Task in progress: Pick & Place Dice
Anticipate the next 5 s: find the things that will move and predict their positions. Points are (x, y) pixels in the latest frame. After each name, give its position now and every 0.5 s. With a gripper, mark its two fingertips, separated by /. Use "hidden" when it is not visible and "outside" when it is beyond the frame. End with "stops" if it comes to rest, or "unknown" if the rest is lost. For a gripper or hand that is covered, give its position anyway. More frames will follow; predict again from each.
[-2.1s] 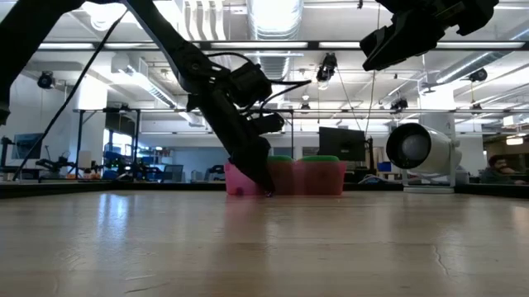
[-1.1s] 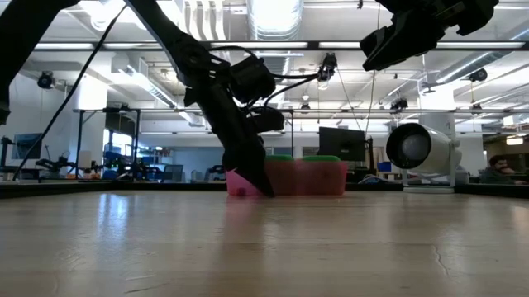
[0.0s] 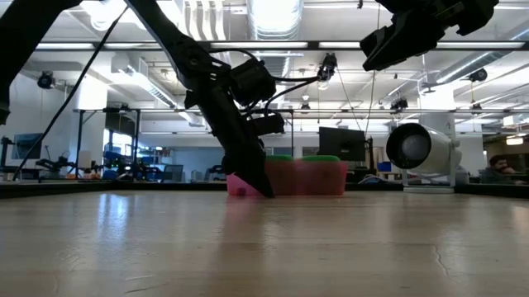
robot's left gripper: (272, 192)/(272, 195) (272, 193)/(272, 194) (277, 158)/(277, 159) (248, 133)/(249, 134) (237, 142)/(240, 144) (235, 144)/(241, 147) (236, 128)/(240, 129) (207, 97)/(207, 97) (160, 71)/(160, 71) (126, 43)/(126, 43) (126, 42)/(126, 42)
robot's right gripper: (372, 65)/(367, 68) (372, 65)/(367, 68) (372, 66)/(367, 68) (371, 65)/(367, 68) (371, 65)/(366, 67) (369, 62)/(364, 65) (368, 61)/(363, 63) (364, 46)/(363, 46) (379, 14)/(379, 14) outside outside

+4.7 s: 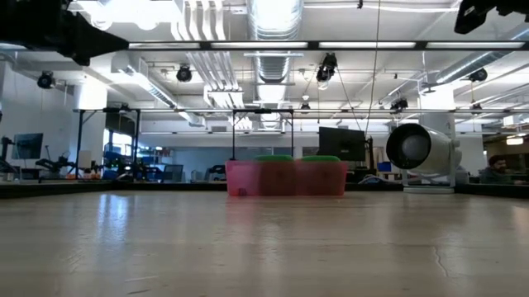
robot's left gripper: (129, 46)/(129, 46) (126, 43)/(126, 43) (128, 50)/(128, 50) (138, 75)/(138, 75) (145, 88)/(145, 88) stops
robot's right gripper: outside outside outside (412, 58)/(412, 58) (410, 66)/(410, 66) stops

